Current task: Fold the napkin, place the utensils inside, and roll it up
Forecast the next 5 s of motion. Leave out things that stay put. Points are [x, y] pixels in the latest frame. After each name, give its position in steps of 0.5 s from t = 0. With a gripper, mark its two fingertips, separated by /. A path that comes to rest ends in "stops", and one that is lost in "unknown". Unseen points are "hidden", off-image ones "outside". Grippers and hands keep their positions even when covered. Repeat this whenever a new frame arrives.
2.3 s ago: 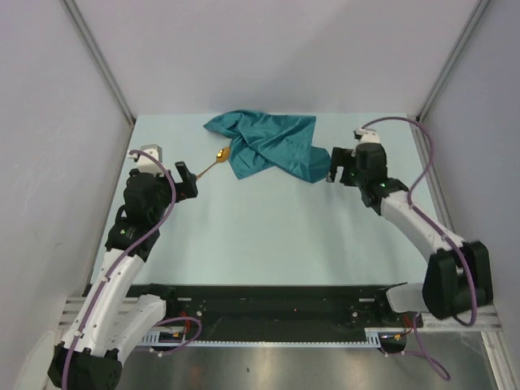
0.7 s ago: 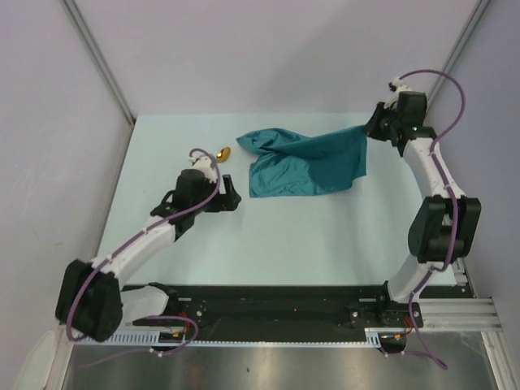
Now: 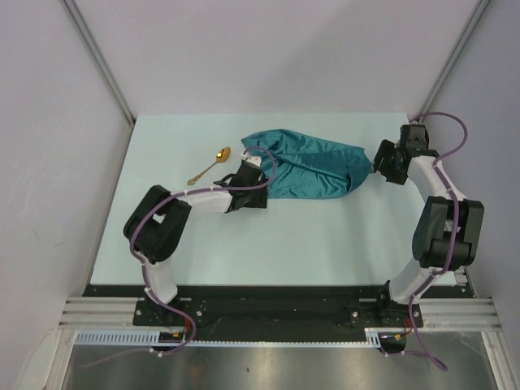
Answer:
teal cloth napkin: [305, 164] [305, 164] [305, 164] [305, 164] [301, 163] [355, 150] [405, 189] [363, 195] [338, 193] stops
robot's left gripper: [248, 200]/[265, 201] [253, 195]/[259, 195] [257, 194]/[257, 194] [257, 194]/[257, 194] [255, 194]/[255, 194] [227, 117]/[227, 117] [232, 115]/[237, 116] [244, 159]/[263, 161] [285, 212]/[299, 215] [320, 211]/[330, 216] [310, 210]/[321, 216]
robot's right gripper: [370, 171]/[386, 179] [352, 174]/[368, 179] [346, 168]/[360, 169] [356, 171]/[363, 171] [363, 164]/[363, 164] [418, 93]/[418, 93] [437, 81]/[437, 81] [321, 104]/[321, 104] [307, 144]/[307, 144] [333, 159]/[333, 159] [331, 159]/[331, 159]

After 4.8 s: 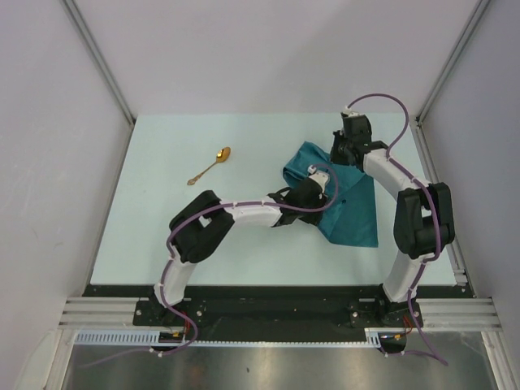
teal cloth napkin: [339, 195] [339, 195] [337, 190] [327, 169] [348, 164] [307, 185] [322, 185] [330, 184] stops
robot's left gripper: [310, 212]/[321, 217] [312, 210]/[318, 213] [313, 209]/[313, 209] [250, 159]/[250, 159] [188, 120]/[188, 120] [204, 98]/[204, 98] [225, 126]/[248, 128] [206, 131]/[231, 130] [192, 160]/[217, 159] [176, 161]/[203, 160] [176, 161]/[203, 160]
robot's right gripper: [332, 159]/[332, 159] [330, 159]/[330, 159] [331, 158]/[331, 158] [376, 116]/[376, 116] [447, 97]/[447, 97] [394, 93]/[394, 93] [352, 123]/[374, 128] [345, 146]/[368, 150] [280, 231]/[292, 223] [270, 247]/[277, 240] [274, 241]/[276, 240]

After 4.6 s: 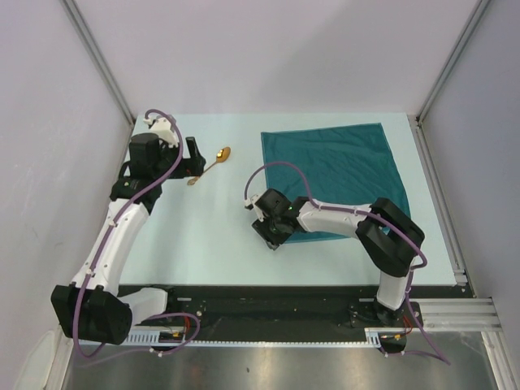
teal cloth napkin: [331, 184] [329, 186] [319, 194] [314, 198] [326, 187] [327, 181] stops
robot's right gripper: [270, 246]/[277, 239] [275, 240]/[275, 240] [257, 263]/[257, 263] [287, 215]/[287, 215] [327, 166]/[327, 166] [344, 154]/[344, 154] [349, 146]/[349, 146] [353, 143]/[353, 143] [355, 140]/[355, 140] [351, 138]/[365, 133] [321, 122]/[341, 117]

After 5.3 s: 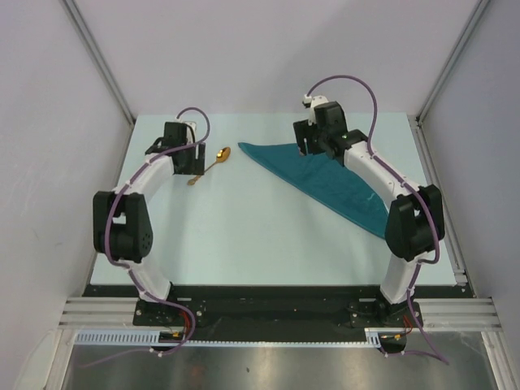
gold spoon: [211, 164] [212, 165] [214, 167] [216, 167] [226, 193] [263, 212] [274, 214] [276, 214] [276, 214] [289, 206] [303, 197]
robot's left gripper: [178, 170]/[199, 171] [196, 166]/[212, 168] [206, 167]/[215, 168] [215, 170]/[216, 170] [226, 194]/[226, 194] [265, 214]/[265, 214] [274, 216]/[281, 210] [211, 200]/[230, 185] [190, 174]/[211, 164] [199, 175]/[217, 167] [195, 173]/[213, 165]
robot's right gripper: [300, 148]/[319, 142] [289, 166]/[308, 162] [288, 173]/[307, 169] [290, 177]/[309, 172] [294, 185]/[313, 181] [297, 198]/[316, 195] [300, 202]/[319, 199] [290, 209]/[307, 204] [271, 216]/[281, 210] [275, 212]/[275, 212] [316, 184]/[316, 184]

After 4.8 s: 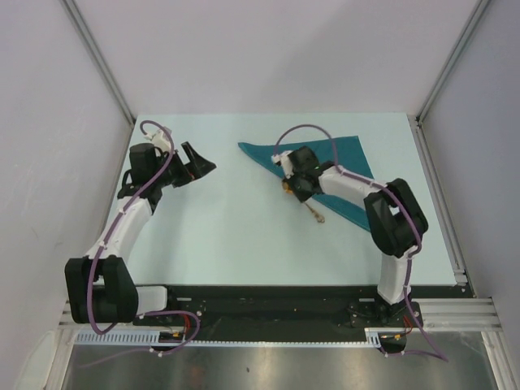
gold spoon: [301, 200] [306, 193] [311, 186] stops
robot's left gripper: [196, 173]/[214, 165] [193, 174]/[211, 165] [194, 174]/[211, 166] [195, 174]/[211, 166] [196, 174]/[212, 167] [196, 174]/[212, 167] [193, 175]/[207, 166] stops
robot's right gripper: [300, 197]/[300, 197] [316, 179]/[316, 179] [311, 182]/[311, 182] [307, 185]/[312, 180] [340, 181]/[350, 181] [380, 226]/[388, 235] [394, 236]/[399, 247] [395, 240]/[400, 250] [397, 237]/[401, 244] [398, 241]/[398, 241] [358, 180]/[358, 180]

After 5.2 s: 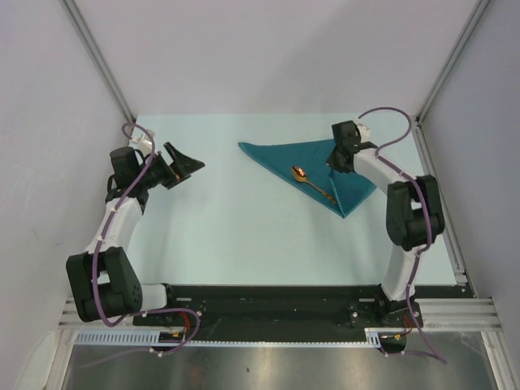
robot's left gripper: [190, 174]/[202, 164] [189, 173]/[202, 163] [188, 173]/[201, 163] [188, 174]/[201, 164] [201, 173]/[217, 165] [230, 163]/[241, 154] [237, 152]/[245, 144] [240, 149]/[244, 144] [247, 145]/[247, 145] [288, 128]/[288, 128] [324, 156]/[324, 156]
robot's right gripper: [333, 166]/[333, 166] [306, 156]/[306, 156] [296, 158]/[296, 158] [289, 158]/[291, 159] [280, 144]/[294, 148] [319, 140]/[332, 144] [337, 140]/[351, 145] [340, 141]/[353, 147] [342, 141]/[356, 147] [343, 149]/[357, 155] [345, 156]/[360, 162]

